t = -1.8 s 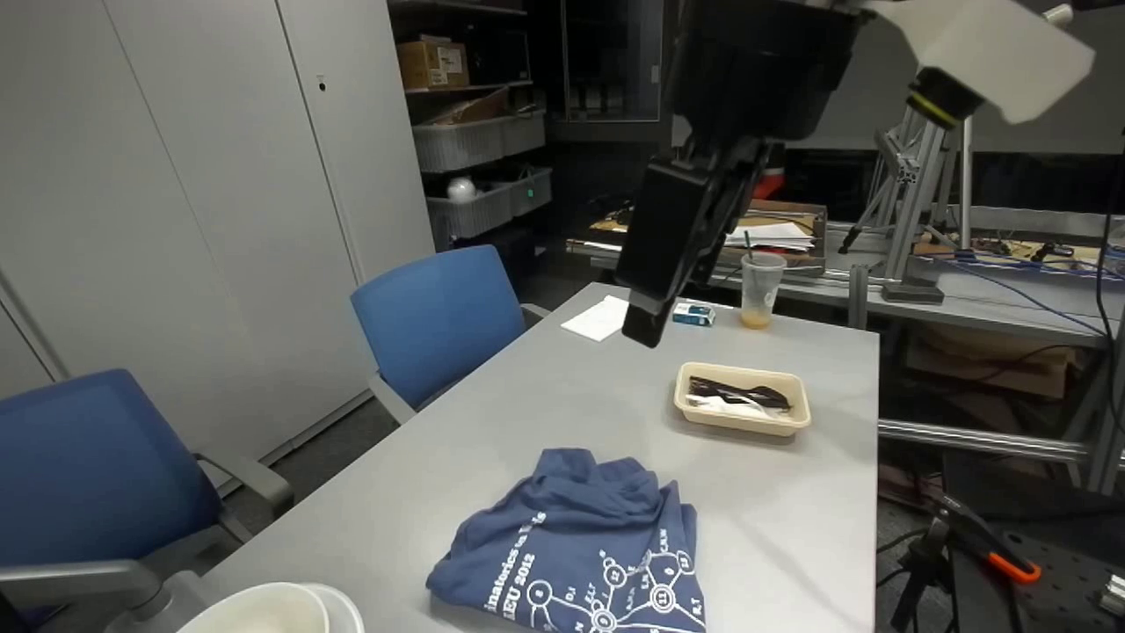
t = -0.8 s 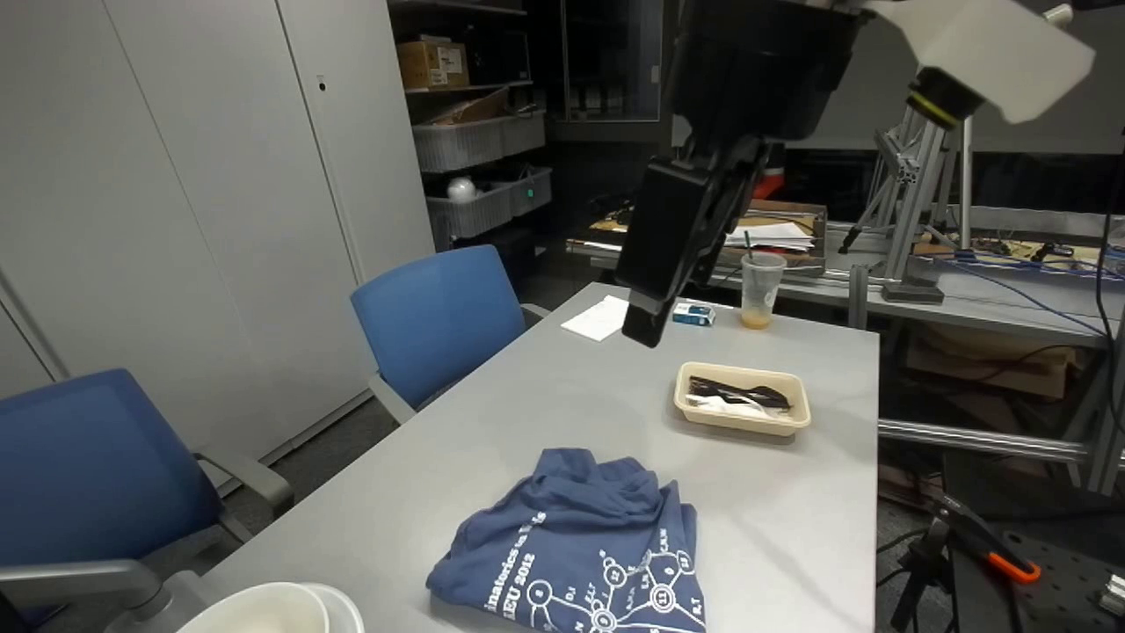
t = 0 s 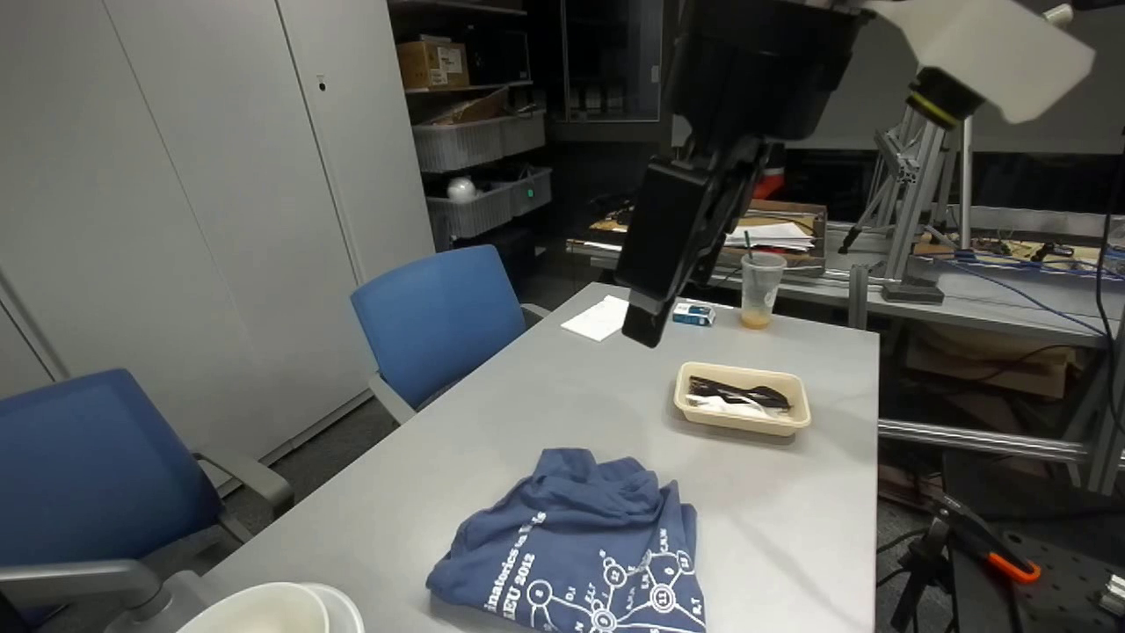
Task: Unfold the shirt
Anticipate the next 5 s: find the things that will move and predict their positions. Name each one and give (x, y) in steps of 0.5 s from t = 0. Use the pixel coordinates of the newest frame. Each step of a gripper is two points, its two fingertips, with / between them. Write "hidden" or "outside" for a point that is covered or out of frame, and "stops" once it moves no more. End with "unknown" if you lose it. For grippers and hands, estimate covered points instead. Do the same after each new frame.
gripper: (690, 273)/(640, 329) (690, 273)/(640, 329) (690, 273)/(640, 329) (690, 273)/(640, 329) (690, 273)/(640, 329) (706, 290)/(661, 343) (737, 338)/(697, 392) (724, 345)/(686, 399) (660, 372)/(625, 419) (632, 398)/(598, 445) (616, 408)/(585, 451)

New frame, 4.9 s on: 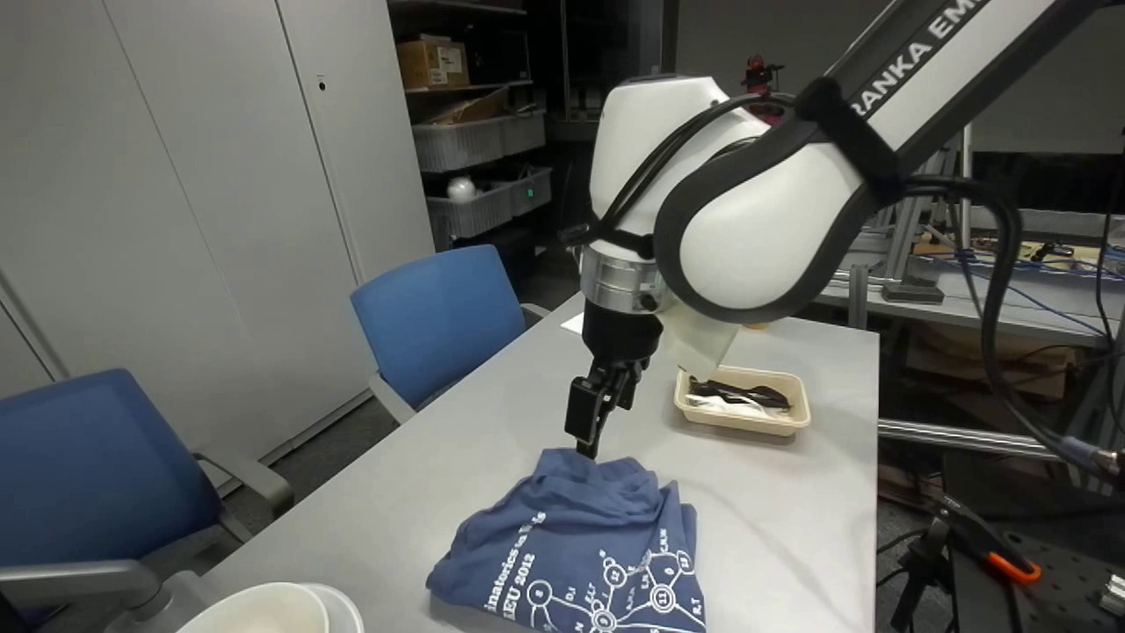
blue printed t-shirt: (575, 556) (575, 556) (575, 556) (575, 556) (575, 555) (570, 553) (556, 554) (548, 561) (545, 571) stops
gripper: (622, 404)/(589, 449) (602, 434)/(575, 478) (579, 445)/(554, 484) (556, 469)/(532, 503) (551, 490)/(540, 506) (527, 495)/(525, 498) (450, 527)/(447, 532) outside outside (460, 619)/outside (531, 523)/(504, 580)

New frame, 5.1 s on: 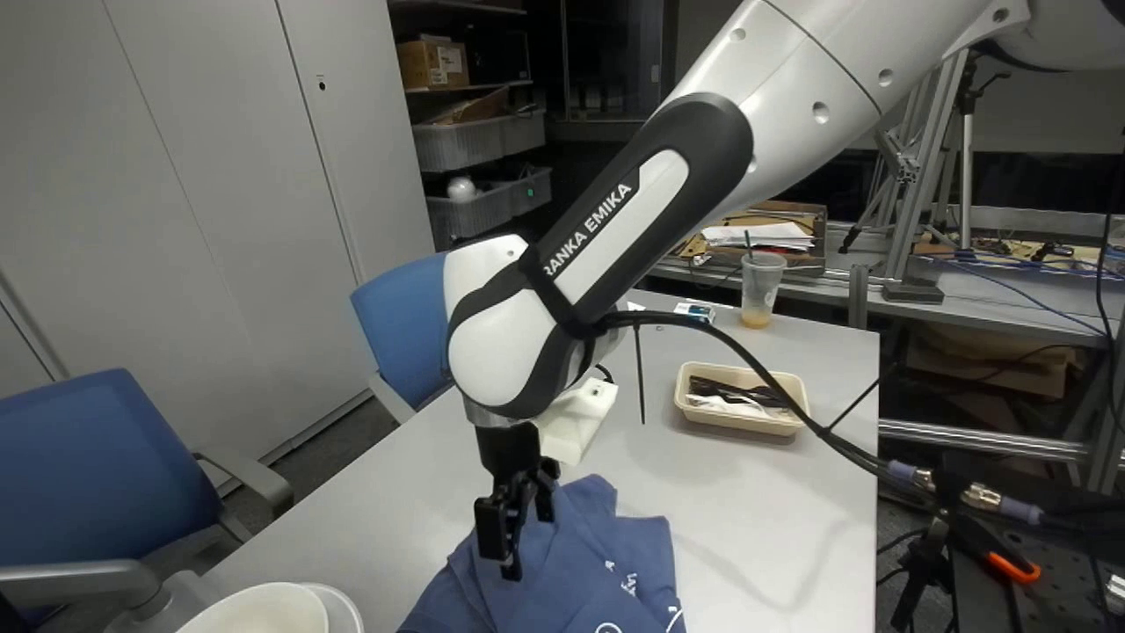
blue printed t-shirt: (548, 571) (548, 571) (548, 571) (548, 571) (548, 571) (544, 568) (545, 572) (558, 584) stops
gripper: (547, 519)/(516, 572) (558, 534)/(526, 582) (564, 516)/(540, 557) (563, 522)/(545, 553) (556, 540)/(555, 542) (508, 552)/(507, 554) outside outside outside outside outside

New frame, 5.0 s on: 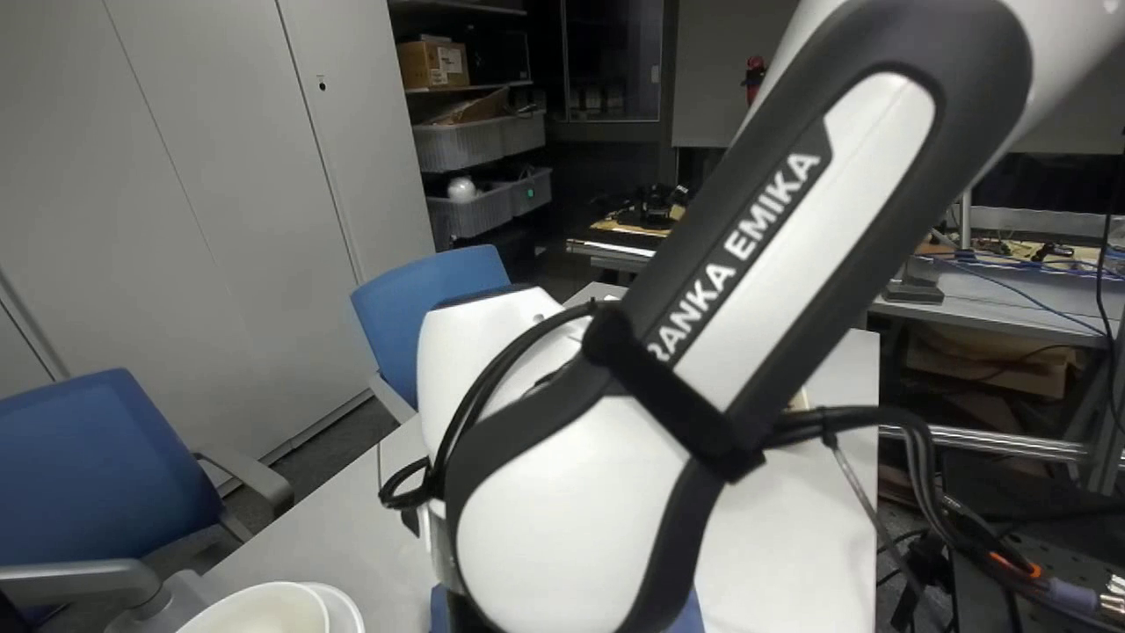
blue printed t-shirt: (566, 587) (566, 587) (566, 587) (566, 585) (570, 579) (582, 562) (584, 551) stops
gripper: outside outside outside outside (532, 581)/outside (566, 511)/(546, 569) (590, 461)/(570, 509) (569, 461)/(545, 508) (490, 516)/(459, 581) outside outside

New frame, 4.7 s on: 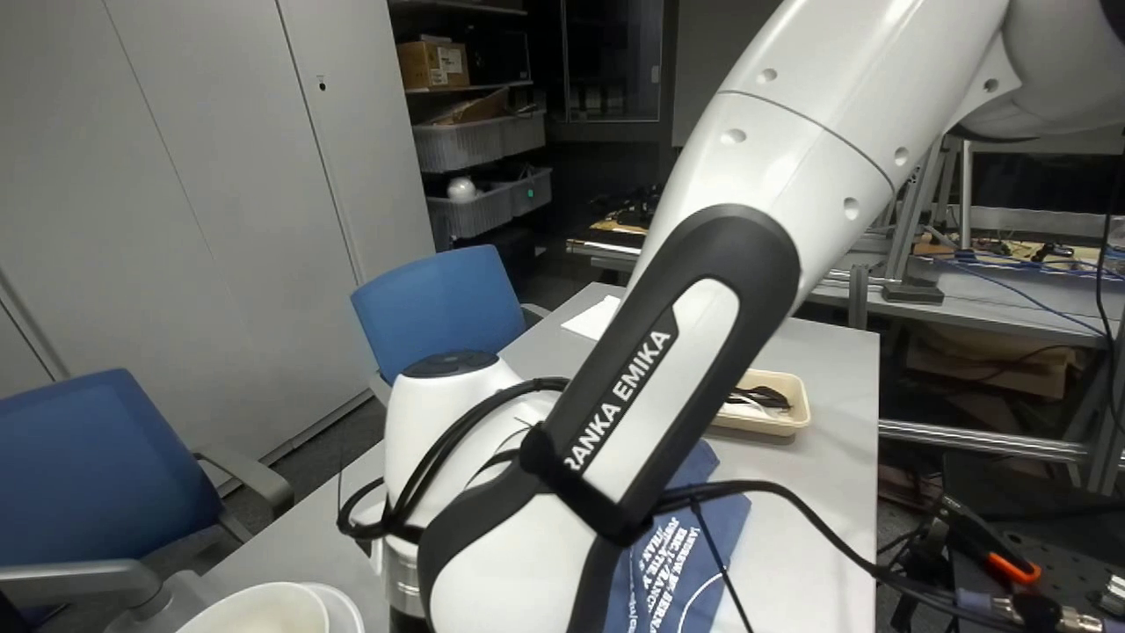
gripper: outside outside outside outside outside (543, 618)/(542, 619) outside outside outside (725, 614)/outside (647, 584)/outside

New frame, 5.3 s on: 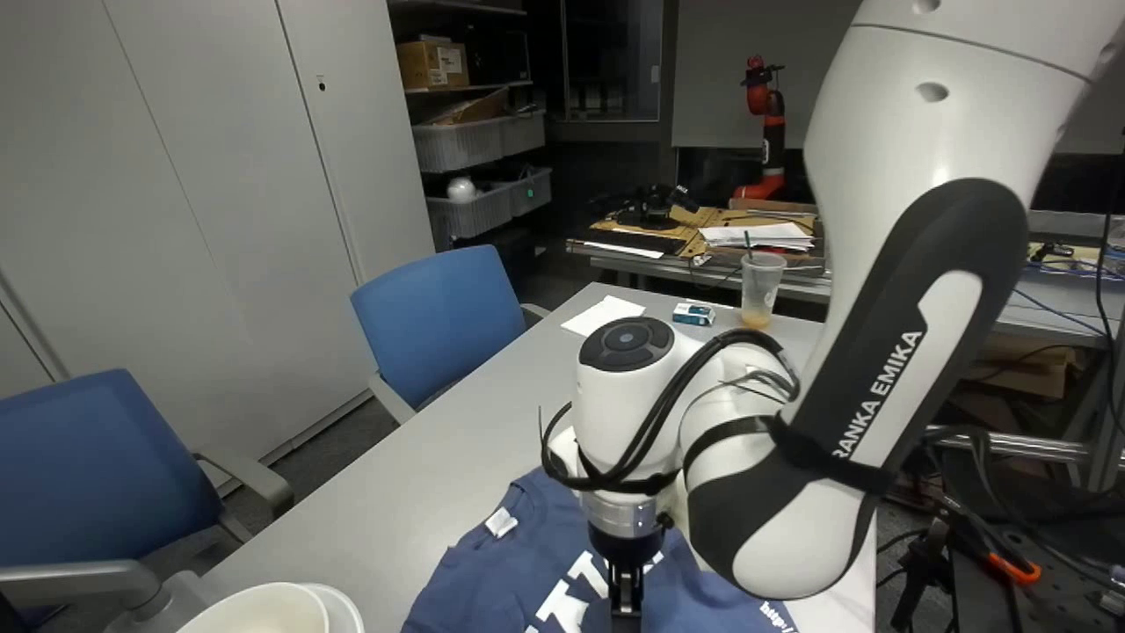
blue printed t-shirt: (601, 554) (601, 554) (601, 554) (601, 554) (602, 554) (603, 554) (617, 553) (635, 552) (652, 550) (665, 553) (657, 559)
gripper: (626, 563)/(627, 630) (587, 573)/outside (584, 579)/outside (584, 586)/outside (590, 597)/outside (598, 613)/(598, 616) (638, 587)/(638, 590) (741, 521)/(741, 523) (855, 471)/(855, 474) (907, 455)/(909, 465) (910, 433)/(919, 492)

